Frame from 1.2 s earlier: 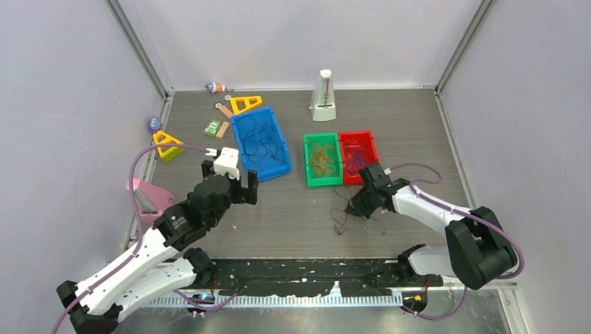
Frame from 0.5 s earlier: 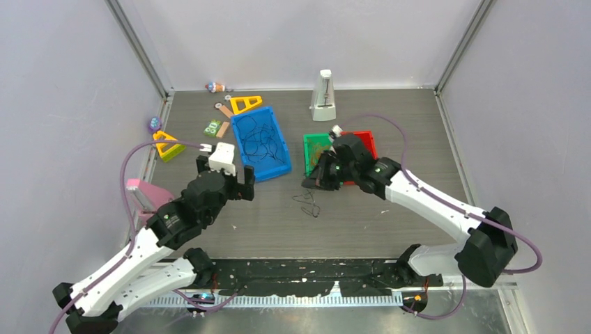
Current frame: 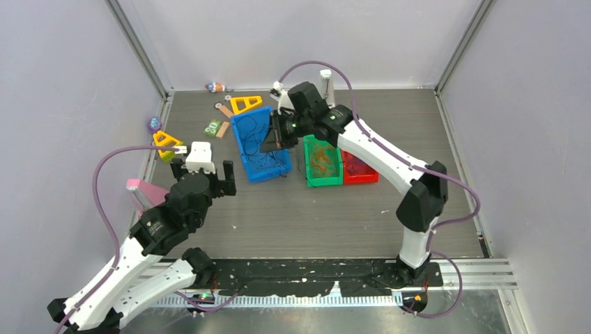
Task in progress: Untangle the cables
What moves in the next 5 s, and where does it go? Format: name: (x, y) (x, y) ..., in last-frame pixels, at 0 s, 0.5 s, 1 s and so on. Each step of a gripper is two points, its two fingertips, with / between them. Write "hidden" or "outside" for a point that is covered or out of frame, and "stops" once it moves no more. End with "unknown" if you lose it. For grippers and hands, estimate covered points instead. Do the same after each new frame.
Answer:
thin black cable: (280, 161) (279, 152) (281, 153) (285, 154) (290, 155) (290, 151) (292, 152) (290, 156) (277, 152) (271, 152) (271, 155)
robot's left gripper: (199, 168)/(232, 169) (197, 169)/(230, 169) (247, 187)/(271, 192) (276, 180)/(298, 189) (285, 176)/(305, 187) (299, 165)/(315, 174) (305, 162)/(305, 162) (282, 164)/(282, 165) (259, 150)/(260, 150) (245, 146)/(260, 145) (229, 139)/(249, 136)
robot's right gripper: (261, 151)/(262, 151) (249, 125)/(250, 124) (255, 137)/(256, 137) (270, 138)/(270, 138) (271, 137)/(271, 137) (272, 133)/(273, 133) (276, 132)/(276, 132) (283, 135)/(284, 135) (266, 140)/(266, 140) (258, 139)/(258, 139) (252, 146)/(268, 141)

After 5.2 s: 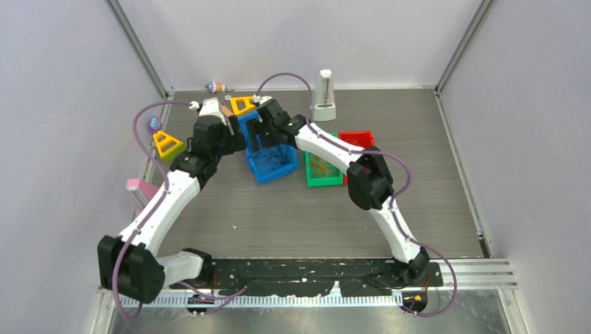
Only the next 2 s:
robot's left gripper: (222, 141)/(243, 136) (215, 165)/(241, 160) (210, 180)/(236, 180) (196, 180)/(224, 177) (193, 167)/(220, 166)
robot's right gripper: (252, 146)/(271, 140) (269, 134)/(294, 125) (345, 170)/(370, 165) (382, 166)/(410, 169) (390, 157)/(417, 161)

